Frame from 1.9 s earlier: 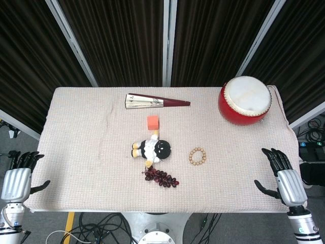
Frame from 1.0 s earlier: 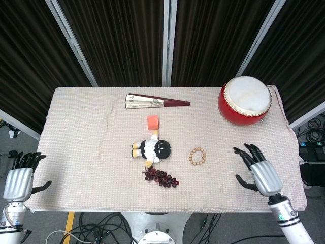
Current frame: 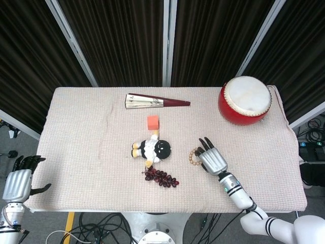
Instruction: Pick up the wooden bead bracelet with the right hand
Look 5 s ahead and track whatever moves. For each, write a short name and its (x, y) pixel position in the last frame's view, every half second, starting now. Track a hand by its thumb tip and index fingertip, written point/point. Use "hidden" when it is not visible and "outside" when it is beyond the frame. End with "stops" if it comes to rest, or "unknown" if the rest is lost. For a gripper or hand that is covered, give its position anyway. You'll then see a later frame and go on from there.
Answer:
wooden bead bracelet: (198, 156) (197, 156) (196, 156) (191, 156) (200, 142) (199, 144) (197, 144) (196, 143) (193, 142) stops
left robot hand: (51, 185)/(45, 159) (51, 185)/(46, 159) (51, 185)/(46, 159) (53, 184)/(48, 159) (53, 184)/(48, 159) (53, 185)/(49, 160) (54, 185)/(50, 160) stops
right robot hand: (202, 164)/(196, 153) (200, 162)/(196, 156) (198, 161)/(196, 156) (196, 155)/(194, 151) (203, 141)/(196, 140) (199, 140)/(192, 137) (197, 143)/(190, 147) (195, 143)/(189, 152) (193, 140)/(186, 152) (193, 140)/(186, 151) (193, 139)/(183, 148)

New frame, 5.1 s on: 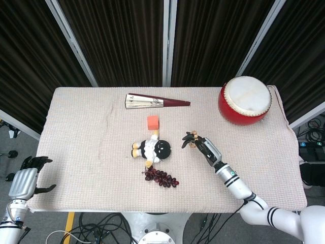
wooden bead bracelet: (193, 139) (192, 140) (194, 139) (192, 141) (191, 143) (191, 143) (190, 143) (192, 141) (195, 142) (203, 146) (200, 153)
right robot hand: (193, 139)/(182, 147) (194, 140)/(180, 146) (198, 139)/(181, 145) (192, 142)/(182, 150) (192, 142)/(182, 152) (192, 144)/(179, 151) (194, 142)/(178, 149) (196, 141)/(180, 147) (198, 144)/(189, 153) (201, 155)/(197, 156) (201, 161)/(202, 147)

